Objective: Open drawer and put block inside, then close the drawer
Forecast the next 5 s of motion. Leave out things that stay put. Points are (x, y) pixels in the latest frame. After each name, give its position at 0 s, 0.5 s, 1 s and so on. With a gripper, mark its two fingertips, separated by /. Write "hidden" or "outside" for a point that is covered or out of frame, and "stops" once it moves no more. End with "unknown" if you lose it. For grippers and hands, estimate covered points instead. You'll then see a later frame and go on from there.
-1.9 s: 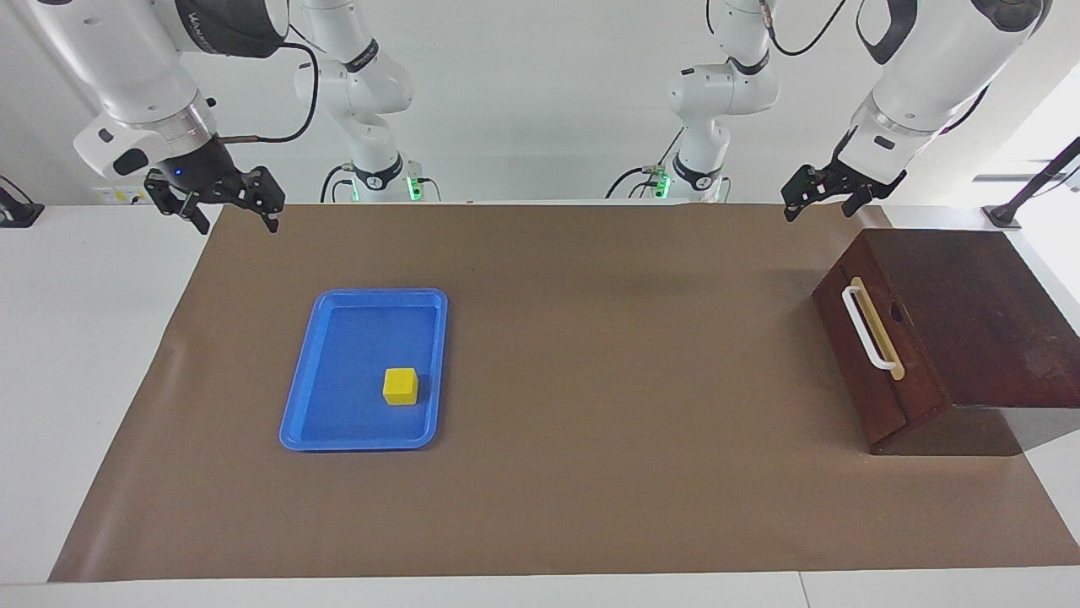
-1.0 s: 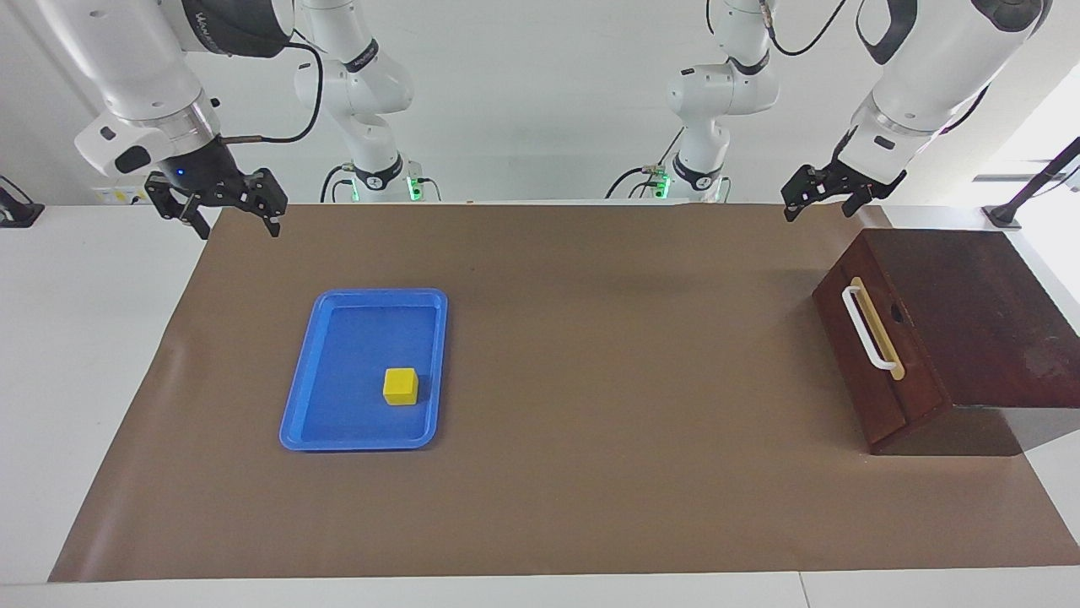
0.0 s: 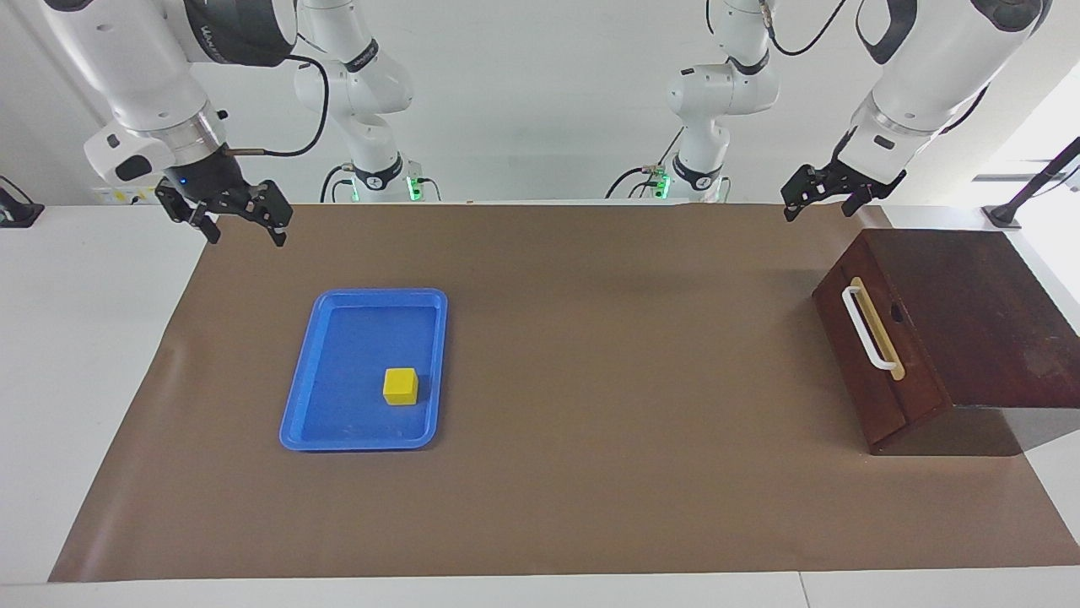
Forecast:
yellow block: (400, 387) (400, 387) (400, 387) (400, 387) (400, 387) (400, 387) (400, 387) (400, 387) (398, 390) (403, 380) (419, 351)
wooden drawer with white handle: (935, 338) (935, 338) (935, 338) (935, 338) (935, 338) (935, 338) (935, 338) (935, 338) (935, 338) (928, 338) (872, 338)
robot's left gripper: (792, 216)/(846, 211) (792, 216)/(846, 211) (792, 216)/(846, 211) (792, 216)/(846, 211) (792, 216)/(846, 211) (802, 231)/(857, 223) (813, 306)/(873, 297) (832, 351)/(891, 344) (827, 356)/(885, 351) (821, 357)/(878, 352) (751, 364)/(805, 359)
robot's right gripper: (259, 255)/(308, 265) (336, 297)/(352, 328) (375, 326)/(378, 366) (385, 348)/(384, 391) (388, 363)/(386, 407) (390, 364)/(389, 407) (392, 365)/(390, 407) (397, 373)/(396, 401) (396, 377)/(395, 402) (400, 368)/(400, 395) (412, 337)/(413, 364)

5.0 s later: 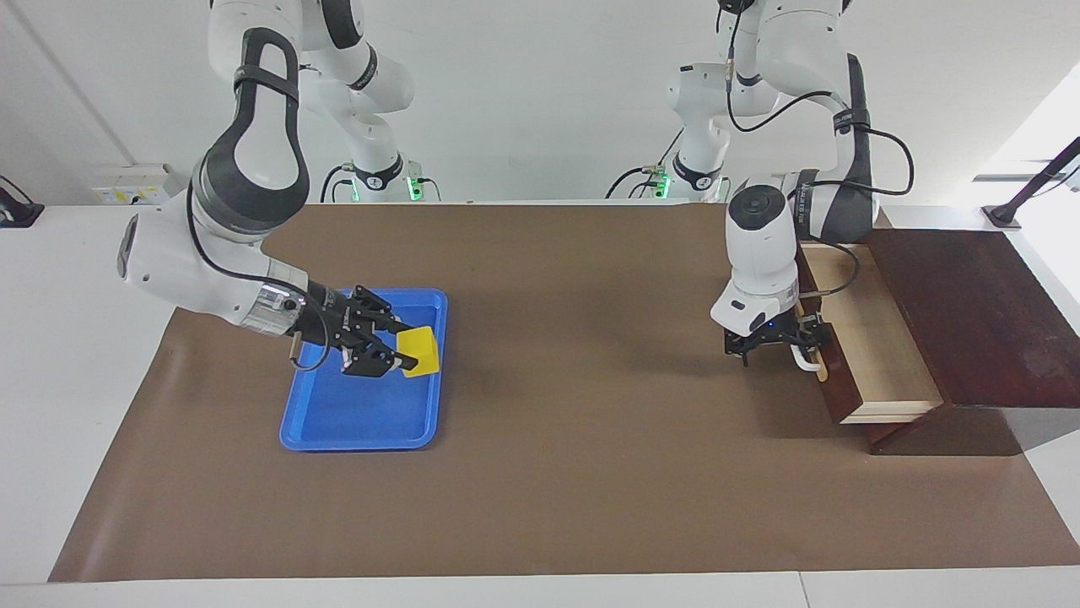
yellow block: (418, 351) (437, 336) (462, 325) (496, 320) (522, 317) (542, 316) (548, 314) (547, 316) (548, 316) (573, 315) (720, 315)
robot's left gripper: (752, 364)/(806, 359) (730, 360)/(783, 355) (721, 332)/(772, 318) (650, 331)/(673, 295) (601, 334)/(594, 289) (572, 341)/(563, 297) (561, 348)/(549, 307) (556, 344)/(548, 318) (558, 345)/(550, 318) (591, 343)/(585, 315) (727, 340)/(723, 312)
robot's right gripper: (412, 338)/(413, 364) (437, 317)/(438, 345) (462, 308)/(464, 336) (501, 303)/(503, 332) (525, 301)/(527, 329) (535, 302)/(538, 330) (544, 298)/(547, 326) (542, 300)/(546, 328) (538, 294)/(542, 334) (532, 290)/(535, 339) (452, 292)/(457, 340)

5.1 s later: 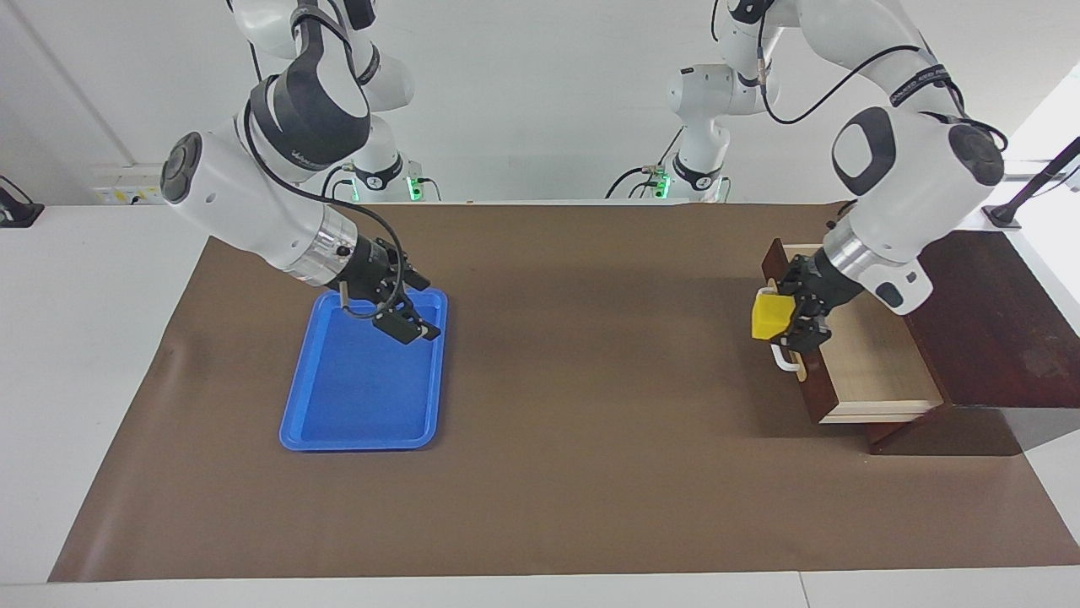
yellow block: (771, 316) (848, 316) (835, 329) (835, 329) (850, 325) hidden hidden hidden hidden hidden hidden
wooden drawer with white handle: (856, 338) (856, 338) (856, 338) (856, 338) (871, 336) (918, 337) (935, 338) stops
robot's left gripper: (774, 344)/(769, 316) (858, 343)/(850, 317) (854, 330)/(845, 292) (754, 342)/(752, 299) (824, 347)/(813, 304) (892, 340)/(878, 298) (843, 306)/(856, 268) (797, 257)/(849, 244) (789, 239)/(843, 231) stops
robot's right gripper: (428, 289)/(436, 335) (326, 263)/(366, 286) (214, 220)/(274, 224) (209, 224)/(273, 221) (222, 242)/(283, 239) stops

